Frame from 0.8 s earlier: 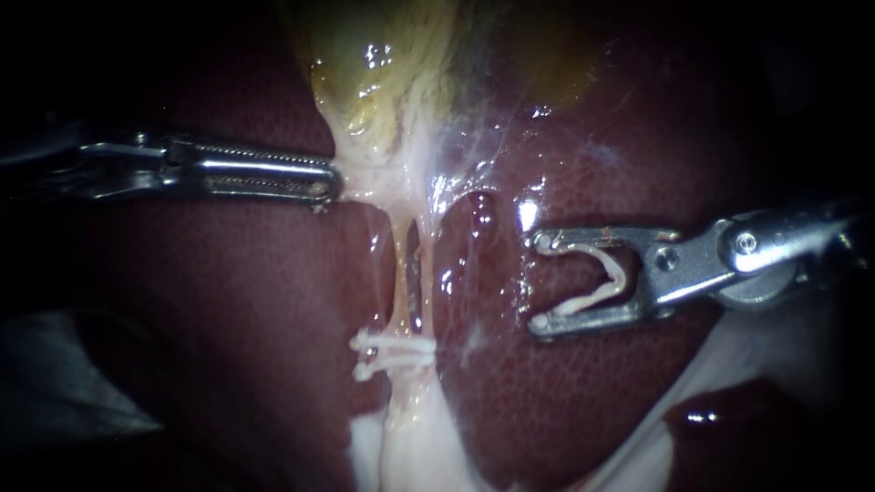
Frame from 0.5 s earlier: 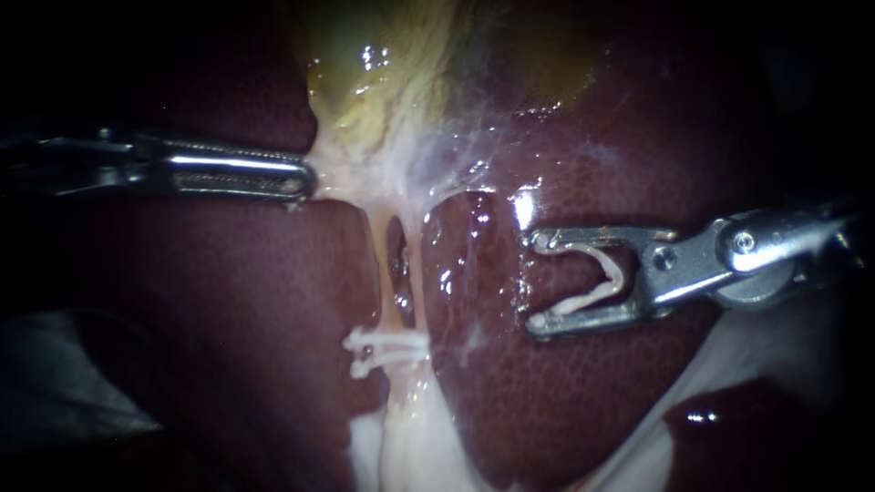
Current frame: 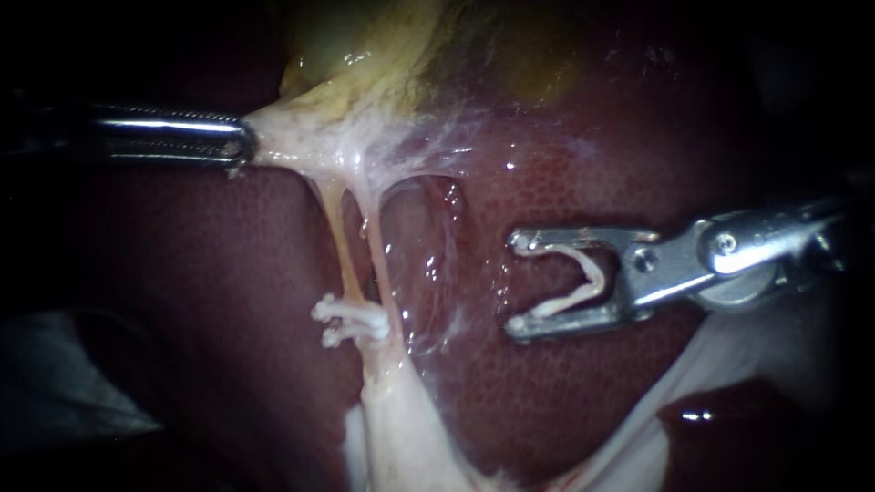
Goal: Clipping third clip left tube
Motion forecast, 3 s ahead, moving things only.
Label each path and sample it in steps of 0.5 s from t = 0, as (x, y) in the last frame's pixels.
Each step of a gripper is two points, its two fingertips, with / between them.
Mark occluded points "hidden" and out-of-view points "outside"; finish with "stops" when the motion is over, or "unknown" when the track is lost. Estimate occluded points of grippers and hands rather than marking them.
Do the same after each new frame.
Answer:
white surgical clip: (565, 283) (452, 287) (403, 279) (383, 270) (364, 267) (352, 262) (344, 260)
yellowish duct tube: (343, 246) (347, 250) (349, 251) (349, 253) (351, 257) (356, 262) (358, 265)
left gripper: (256, 137)/(253, 154) (262, 142)/(260, 159) (267, 144)/(264, 162) stops
right gripper: (513, 241)/(509, 329) (406, 250)/(395, 331) (362, 246)/(352, 317) (340, 241)/(335, 304) (317, 245)/(315, 294) (301, 251)/(299, 280) (291, 256)/(290, 272)

